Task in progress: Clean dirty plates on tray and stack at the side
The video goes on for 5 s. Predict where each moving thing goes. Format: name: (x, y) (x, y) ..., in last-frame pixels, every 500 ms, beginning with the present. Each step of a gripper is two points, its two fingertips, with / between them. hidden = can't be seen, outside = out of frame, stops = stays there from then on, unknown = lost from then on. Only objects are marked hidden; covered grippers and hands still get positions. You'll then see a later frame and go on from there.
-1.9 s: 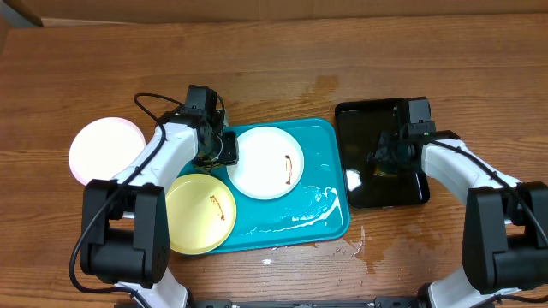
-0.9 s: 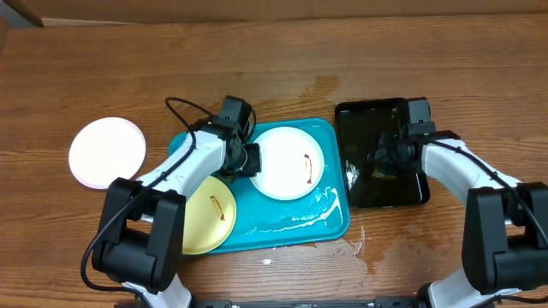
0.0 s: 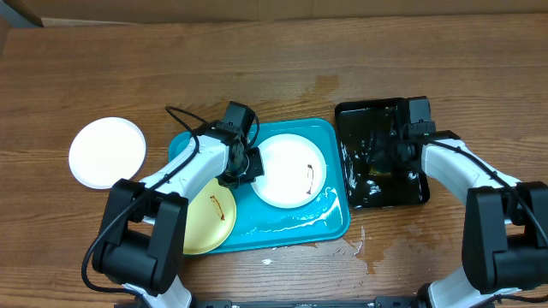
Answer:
white plate: (289, 170) (288, 166) (288, 166) (289, 165) (290, 163) (290, 162) (286, 166) (284, 164) stops
robot's left gripper: (251, 177)/(251, 177) (251, 175)/(251, 175) (251, 176)/(251, 175) (254, 176)/(255, 176) (255, 173)/(255, 173) (239, 168)/(260, 164) (248, 168)/(248, 168) (247, 175)/(247, 175) (243, 173)/(246, 172) stops
robot's right gripper: (369, 149)/(393, 152) (376, 164)/(390, 165) (380, 166)/(387, 166) (372, 149)/(396, 150) (367, 146)/(397, 147) (375, 153)/(406, 156) (377, 171)/(408, 174) (387, 177)/(394, 178) (374, 172)/(399, 175) (375, 157)/(403, 159) (369, 179)/(390, 181)

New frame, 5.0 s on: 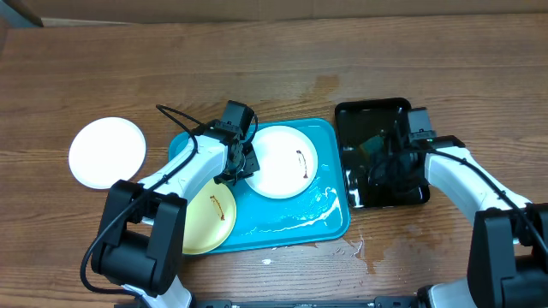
yellow-green sponge: (378, 154) (377, 155) (376, 158) (376, 160) (376, 161) (375, 149) (379, 140) (363, 142) (332, 146) (310, 155) (303, 161)
robot's left gripper: (239, 173)/(245, 171) (238, 173)/(245, 171) (238, 173)/(245, 171) (238, 173)/(245, 171) (238, 173)/(245, 171) (240, 172)/(243, 172) (242, 170)/(242, 170) (243, 168)/(243, 168) (253, 165)/(253, 165) stops
robot's right gripper: (369, 178)/(391, 180) (375, 161)/(400, 161) (371, 160)/(397, 159) (365, 163)/(388, 162) (367, 160)/(385, 159) (376, 160)/(377, 160) (382, 141)/(383, 141) (383, 145)/(384, 145) (339, 144)/(339, 144) (311, 165)/(311, 164) (300, 170)/(314, 160)

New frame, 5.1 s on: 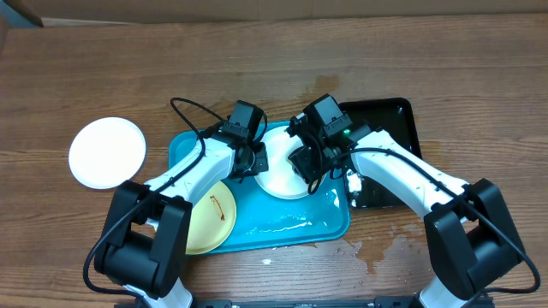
yellow-green sponge: (301, 163) (301, 165) (301, 167) (301, 169) (302, 167) (302, 162) (304, 158) (309, 151) (305, 144) (297, 136) (290, 131)
robot's right gripper: (298, 173)/(315, 159) (300, 178)/(314, 166) (308, 179)/(312, 175) (313, 184)/(317, 182) (314, 185)/(315, 185) (321, 178)/(321, 178) (323, 174)/(323, 174) (325, 164)/(325, 164) (318, 156)/(319, 155) (313, 147)/(314, 147) (306, 143)/(306, 143)

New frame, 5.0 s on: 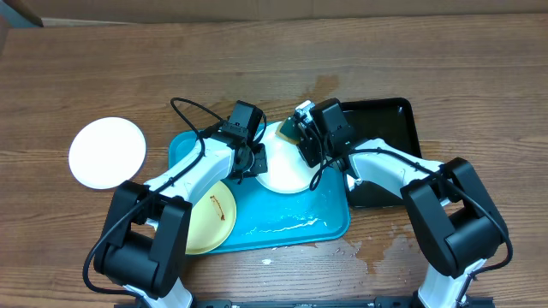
white plate: (290, 157) (290, 164) (290, 165) (290, 165) (292, 174) (294, 175) (290, 172) (287, 170) (283, 168) (279, 179) (274, 190)
yellow-green sponge: (290, 131) (283, 128) (313, 105) (372, 139) (384, 146) (379, 160) (379, 162) stops
robot's left gripper: (253, 167)/(253, 167) (253, 168)/(253, 168) (253, 168)/(253, 168) (253, 168)/(253, 168) (243, 176)/(263, 178) (252, 177)/(262, 178) (252, 178)/(257, 178) (255, 180)/(255, 180) (247, 162)/(247, 162) (243, 166)/(243, 166) (235, 181)/(235, 181)
robot's right gripper: (306, 143)/(306, 143) (298, 139)/(298, 139) (329, 113)/(329, 113) (380, 152)/(380, 152) (386, 158)/(391, 159) (378, 160)/(398, 163) (375, 160)/(401, 163) (368, 156)/(407, 162) stops

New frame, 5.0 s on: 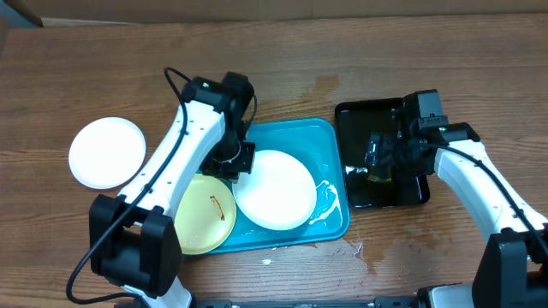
white plate: (274, 190) (270, 185) (265, 181) (254, 169) (263, 149) (278, 122) (290, 112) (281, 116) (214, 119) (109, 123) (81, 148)
robot's left gripper: (235, 181)/(235, 181) (228, 199)/(228, 199) (227, 171)/(227, 171) (218, 159)/(218, 159) (230, 131)/(231, 131) (256, 107)/(256, 108) (265, 105)/(266, 105) (266, 109)/(266, 109) (180, 112)/(180, 112) (59, 153)/(59, 153) (53, 174)/(53, 173)

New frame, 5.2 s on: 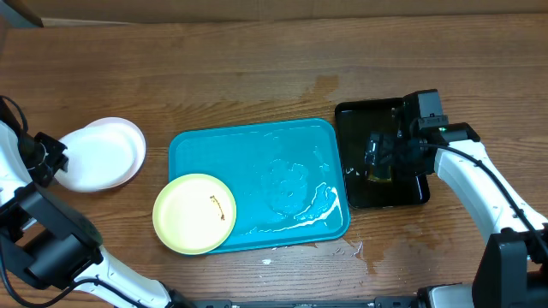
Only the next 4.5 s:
white plate: (94, 158) (108, 151) stops
yellow plate: (195, 214) (195, 214) (195, 214) (195, 214) (195, 214) (225, 196) (255, 177) (265, 173) (270, 172) (272, 171)
robot's left gripper: (57, 181)/(64, 171) (78, 176)/(96, 152) (141, 177)/(166, 166) (145, 203)/(167, 196) (146, 219)/(165, 213) (167, 214)/(173, 211) (216, 180)/(221, 178) (232, 174)/(240, 171) (233, 177)/(242, 176) (219, 171)/(248, 168)

